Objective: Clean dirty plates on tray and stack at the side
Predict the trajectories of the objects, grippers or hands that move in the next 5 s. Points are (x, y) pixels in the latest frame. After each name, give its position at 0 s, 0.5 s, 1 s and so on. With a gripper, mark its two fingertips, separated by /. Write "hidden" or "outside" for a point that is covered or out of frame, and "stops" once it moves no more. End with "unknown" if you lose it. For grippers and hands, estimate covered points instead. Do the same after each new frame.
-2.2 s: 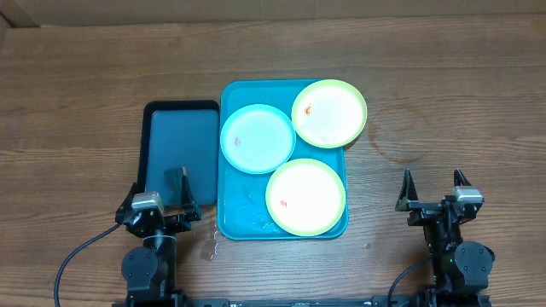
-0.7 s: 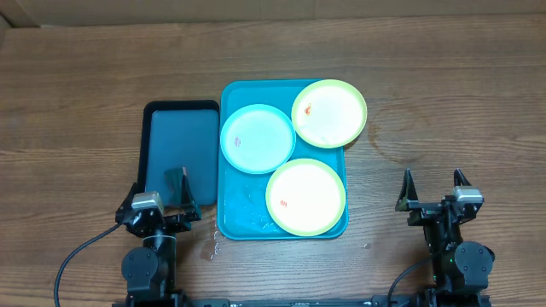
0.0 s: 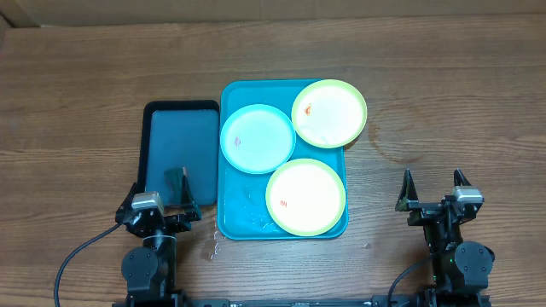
robot's left gripper: (138, 184)/(183, 178) (138, 184)/(183, 178) (138, 184)/(183, 178) (138, 184)/(183, 178) (138, 184)/(183, 178) (138, 184)/(183, 178) (138, 184)/(183, 178) (138, 184)/(183, 178) (139, 181)/(184, 176) (146, 179)/(195, 182) (136, 144)/(190, 149)

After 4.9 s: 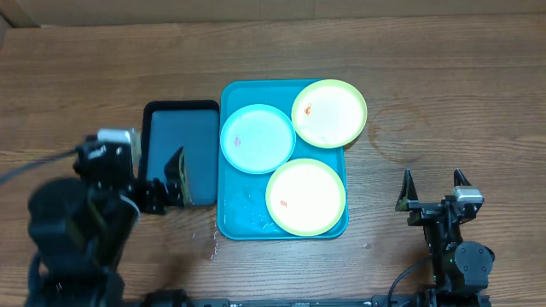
yellow-green plate: (329, 113) (329, 113) (329, 113) (329, 113) (329, 113) (329, 113) (329, 113) (330, 114) (331, 118) (334, 124) (334, 125)
robot's left gripper: (126, 143)/(183, 149) (184, 155)/(185, 156) (179, 176)/(179, 176) (151, 169)/(189, 163) (149, 167)/(194, 161) (148, 166)/(196, 160) (147, 169)/(192, 162) stops
robot's right gripper: (407, 170)/(455, 169) (384, 179)/(426, 168) (406, 143)/(455, 133) (399, 85)/(444, 87) (350, 103)/(366, 104) (297, 134)/(318, 132) (291, 131)/(311, 129) (294, 136)/(309, 134) (293, 141)/(306, 141) (288, 140)/(299, 140) (286, 137)/(299, 137)

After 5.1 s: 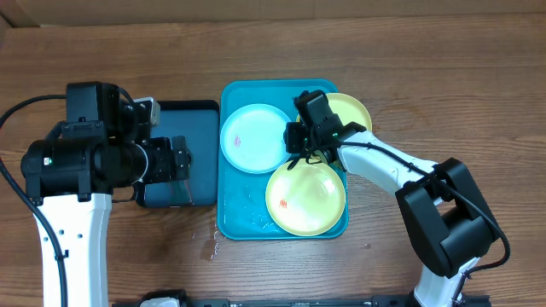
robot's right gripper: (287, 138)/(299, 137) (291, 144)/(301, 145) (290, 146)/(302, 147) (283, 156)/(292, 156) (283, 151)/(296, 152) (287, 148)/(299, 149) (285, 141)/(299, 143) (287, 141)/(297, 142) (294, 141)/(295, 141) (293, 145)/(301, 146) (297, 145)/(297, 145)

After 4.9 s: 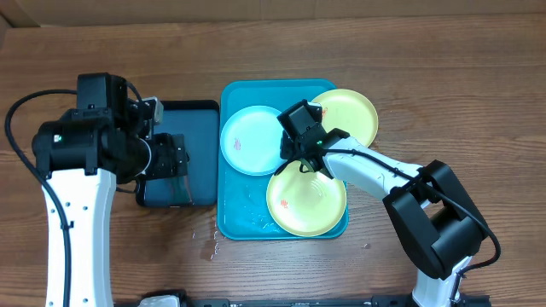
dark green sponge: (178, 186) (178, 186) (178, 186) (178, 186) (178, 186) (179, 187) (182, 153) (182, 147) (186, 155) (188, 159) (189, 159)
robot's left gripper: (151, 166)/(189, 160) (160, 174)/(189, 164) (169, 181)/(191, 174) (168, 185)/(186, 179) (169, 187)/(185, 181) (178, 188)/(179, 187) (184, 155)/(184, 155) (181, 135)/(181, 135) (188, 155)/(189, 155) (183, 156)/(196, 155) (182, 160)/(193, 159)

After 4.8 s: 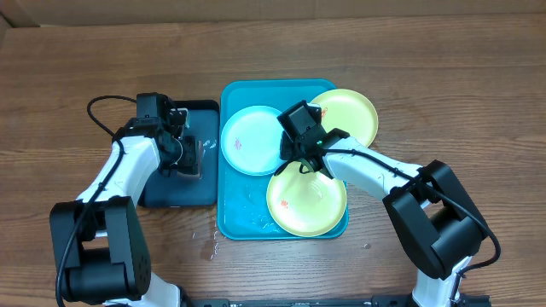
dark green sponge: (189, 159) (189, 159) (189, 159) (189, 159) (189, 159) (189, 159) (189, 159) (189, 159) (189, 159) (185, 149) (180, 135)
robot's left gripper: (181, 157)/(194, 156) (184, 160)/(192, 159) (184, 159)/(193, 158) (188, 159)/(189, 159) (188, 159)/(190, 159) (188, 159)/(190, 159) (188, 159)/(190, 159) (187, 159)/(190, 159) (189, 159)/(189, 159) (185, 152)/(186, 152) (173, 130)/(173, 130)

